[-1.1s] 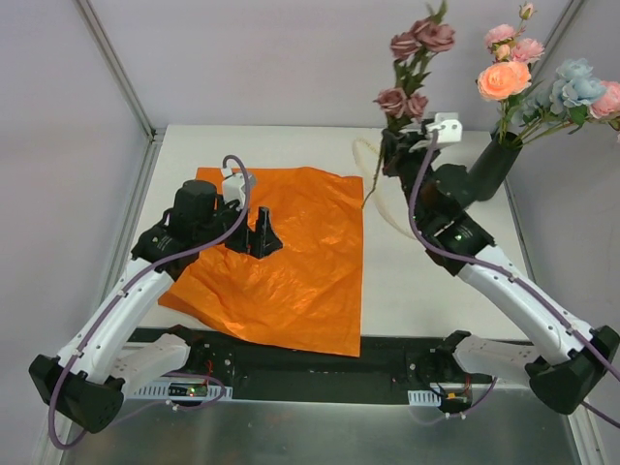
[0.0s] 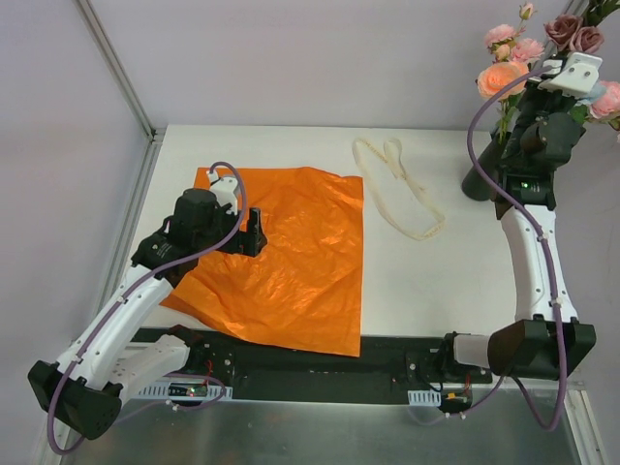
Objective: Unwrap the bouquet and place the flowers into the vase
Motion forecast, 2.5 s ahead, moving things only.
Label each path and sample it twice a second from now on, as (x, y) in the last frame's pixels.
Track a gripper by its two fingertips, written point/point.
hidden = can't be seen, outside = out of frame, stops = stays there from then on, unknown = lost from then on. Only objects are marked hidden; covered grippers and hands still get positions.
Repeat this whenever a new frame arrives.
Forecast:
mauve rose stem: (568, 48) (564, 53) (560, 62) (554, 76) (549, 86) (548, 87)
robot's right gripper: (560, 63)/(560, 63) (557, 64)/(557, 64) (541, 83)/(541, 83) (517, 108)/(528, 112) (498, 128)/(525, 145) (434, 178)/(465, 197)

